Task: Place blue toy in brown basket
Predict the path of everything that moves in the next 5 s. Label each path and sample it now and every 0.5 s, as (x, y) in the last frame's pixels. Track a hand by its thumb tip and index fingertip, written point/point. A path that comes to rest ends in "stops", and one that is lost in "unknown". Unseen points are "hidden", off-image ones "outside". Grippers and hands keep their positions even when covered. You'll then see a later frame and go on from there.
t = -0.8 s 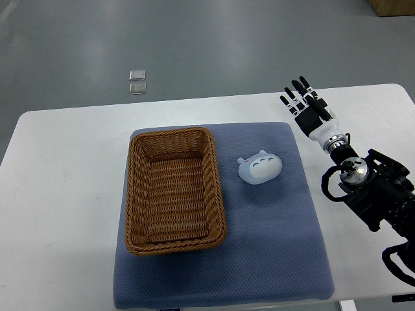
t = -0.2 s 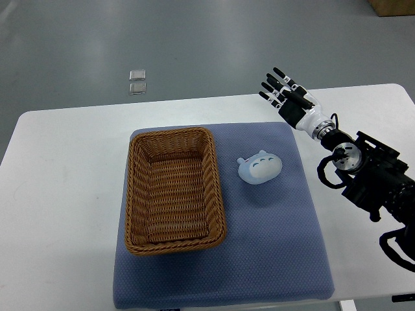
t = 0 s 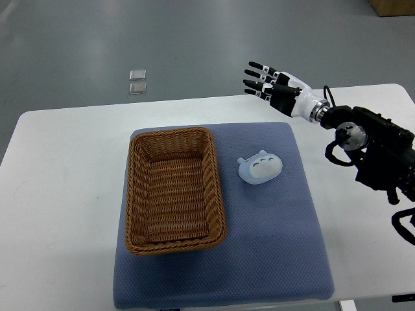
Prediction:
light blue plush toy: (260, 168) (260, 168) (260, 168) (260, 168) (260, 169) (251, 171) (214, 165) (178, 159) (158, 185) (162, 186) (164, 189)
black and white robot hand: (267, 90)/(250, 64) (250, 143)/(220, 107) (268, 163)/(237, 127) (269, 174)/(240, 138) (267, 183)/(243, 150) (252, 181)/(239, 160) (217, 174)/(202, 153) (182, 166)/(165, 145) (160, 191)/(144, 171) (167, 196)/(132, 161) (175, 101)/(159, 52)

